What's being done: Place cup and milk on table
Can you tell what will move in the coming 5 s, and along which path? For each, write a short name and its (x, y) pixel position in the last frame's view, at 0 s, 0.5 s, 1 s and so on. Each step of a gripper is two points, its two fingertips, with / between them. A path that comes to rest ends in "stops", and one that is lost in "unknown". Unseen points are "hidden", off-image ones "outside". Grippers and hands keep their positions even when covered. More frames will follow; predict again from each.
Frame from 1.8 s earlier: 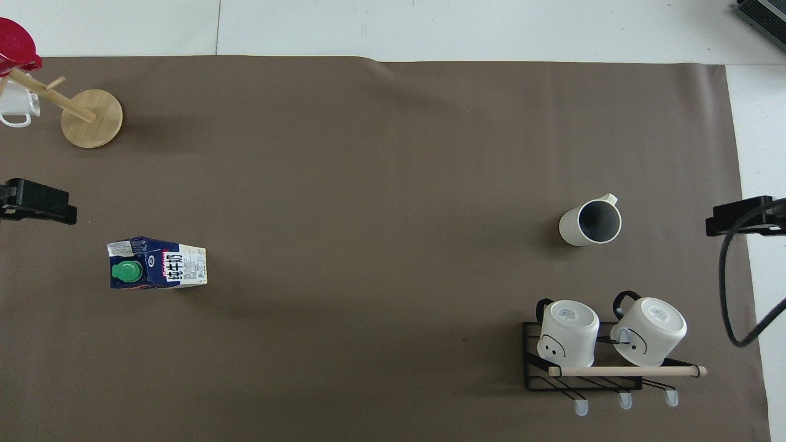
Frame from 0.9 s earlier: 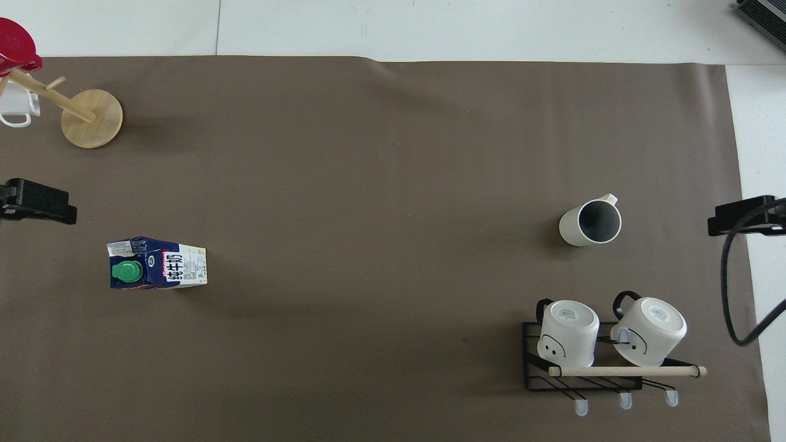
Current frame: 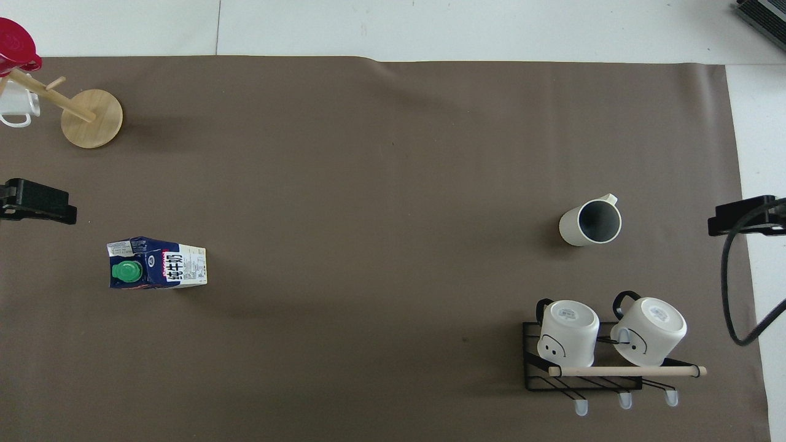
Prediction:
white cup with dark interior: (591, 222) (591, 222) (591, 222) (591, 222) (591, 222) (591, 222) (591, 222) (591, 222) (591, 222) (587, 212) (570, 201)
robot's right gripper: outside/(715, 226) outside/(715, 227) (785, 230)/(710, 226) (698, 204)/(634, 198) (644, 203)/(591, 199) (614, 207)/(567, 203) (598, 215)/(553, 211) (593, 218)/(554, 215) (574, 217)/(570, 217) (570, 211)/(568, 211) (535, 192)/(533, 192)

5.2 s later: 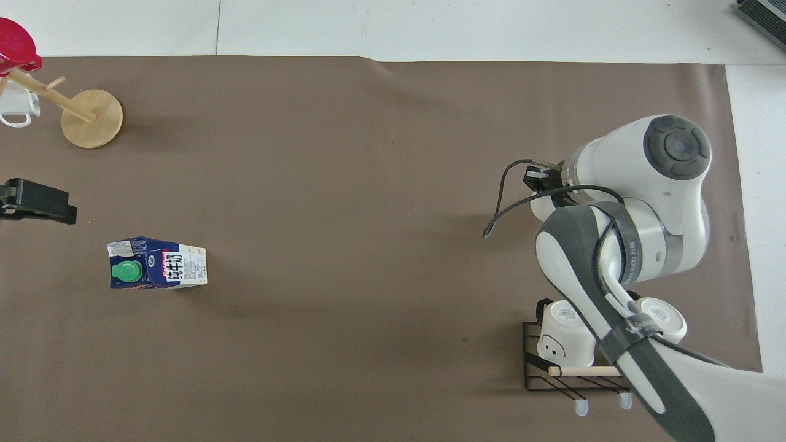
white cup with dark interior: (560, 200) (463, 232) hidden hidden hidden hidden hidden hidden (414, 244) stops
robot's left gripper: (67, 214)/outside (67, 214)/outside (67, 214)/outside (65, 214)/outside (60, 214)/outside (64, 215)/outside (94, 229)/(23, 231) (108, 250)/(42, 251) (124, 263)/(62, 263) (139, 271)/(80, 268) (146, 266)/(87, 263)
robot's right gripper: (498, 199)/(496, 198) (439, 224)/(437, 223) (397, 238)/(395, 237) (399, 234)/(397, 233) (400, 237)/(398, 236) (399, 238)/(398, 237) (414, 242)/(387, 229) (429, 234)/(384, 217) (489, 226)/(435, 214) (567, 227)/(507, 218) (676, 231)/(611, 223)

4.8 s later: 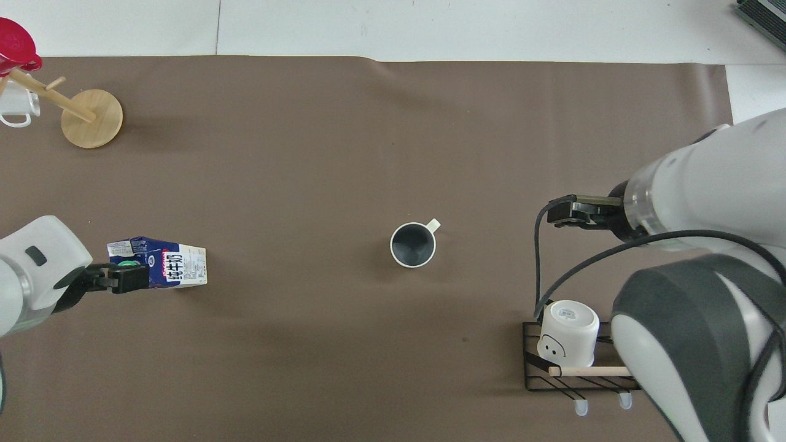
blue milk carton with green cap: (157, 264) (157, 264) (157, 264) (158, 263) (158, 263) (156, 263) (150, 251) (191, 230) (253, 225) (314, 229) (327, 231)
robot's left gripper: (141, 268)/(81, 265) (150, 264)/(92, 260) (161, 256)/(106, 253) (168, 261)/(116, 258) (161, 263)/(114, 261) (155, 262)/(121, 260) (143, 251)/(113, 249) (191, 228)/(160, 229) (253, 218)/(222, 222) (323, 225)/(295, 228) (337, 226)/(309, 228)
robot's right gripper: (624, 228)/(561, 220) (718, 227)/(652, 218) (761, 220)/(690, 211) (781, 232)/(707, 224) (782, 232)/(708, 227) (776, 233)/(702, 229) (779, 235)/(705, 231) stops

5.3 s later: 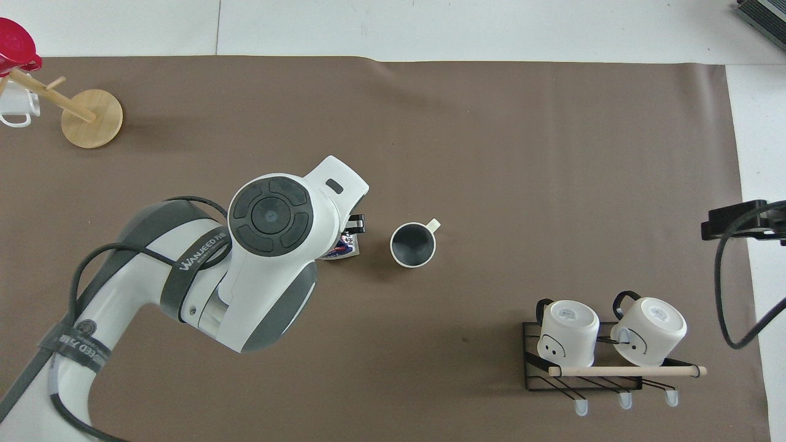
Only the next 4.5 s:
robot's left gripper: (338, 228)/(309, 231) (345, 227)/(291, 232) (290, 217)/(228, 224) (169, 180)/(102, 189) (133, 181)/(64, 188) (105, 190)/(32, 197) (83, 200)/(12, 207) (99, 206)/(29, 211) stops

